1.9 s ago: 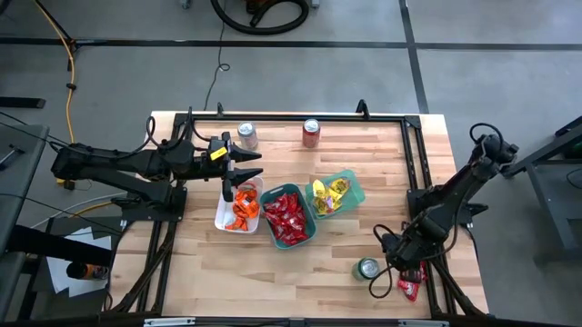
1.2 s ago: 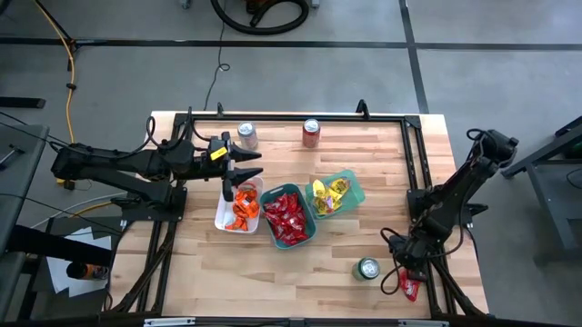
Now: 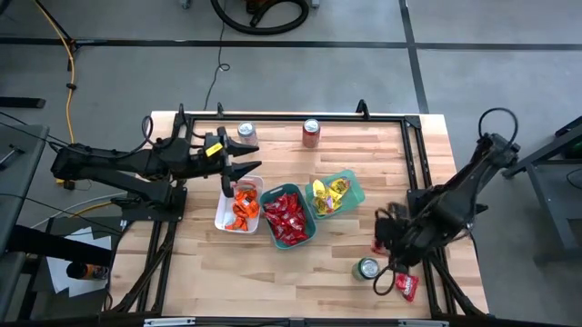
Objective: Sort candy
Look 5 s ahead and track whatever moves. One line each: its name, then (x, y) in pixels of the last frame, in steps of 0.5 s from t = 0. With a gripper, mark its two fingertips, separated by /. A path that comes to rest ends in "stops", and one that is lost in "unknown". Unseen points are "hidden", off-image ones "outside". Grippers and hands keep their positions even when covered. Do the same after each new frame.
red candy packet: (380, 246) (306, 213) (297, 215) (288, 217) (283, 218) stops
red candy packet: (406, 285) (406, 285) (406, 285) (406, 285) (406, 285) (406, 285) (406, 285) (406, 285) (405, 284) (396, 271) (371, 236)
robot's right gripper: (380, 244)/(380, 244) (309, 214)/(309, 214) (296, 212)/(296, 212) (278, 220)/(278, 220) (277, 225)/(278, 218) (300, 235)/(299, 220) (344, 229)/(344, 215) (393, 272)/(394, 259) (407, 292)/(410, 277) (406, 286)/(407, 281) (374, 225)/(374, 225)

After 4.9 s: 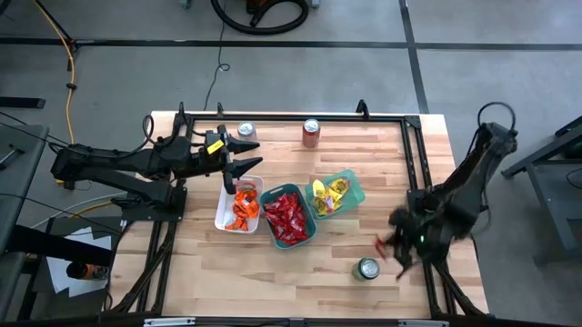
red candy packet: (381, 247) (330, 191) (299, 194) (294, 197) stops
robot's left gripper: (260, 146)/(262, 158) (262, 158)/(262, 171) (265, 169)/(265, 181) (265, 167)/(265, 180) (265, 167)/(265, 179) (255, 165)/(255, 172) (229, 174)/(229, 174) (225, 178)/(225, 178) stops
robot's right gripper: (384, 246)/(384, 246) (336, 192)/(336, 192) (305, 195)/(305, 195) (282, 201)/(282, 201) (288, 185)/(291, 177) (323, 169)/(324, 167) (333, 166)/(333, 166) (345, 177)/(345, 177) (358, 190)/(358, 190) (363, 189)/(363, 189) (361, 196)/(361, 196)

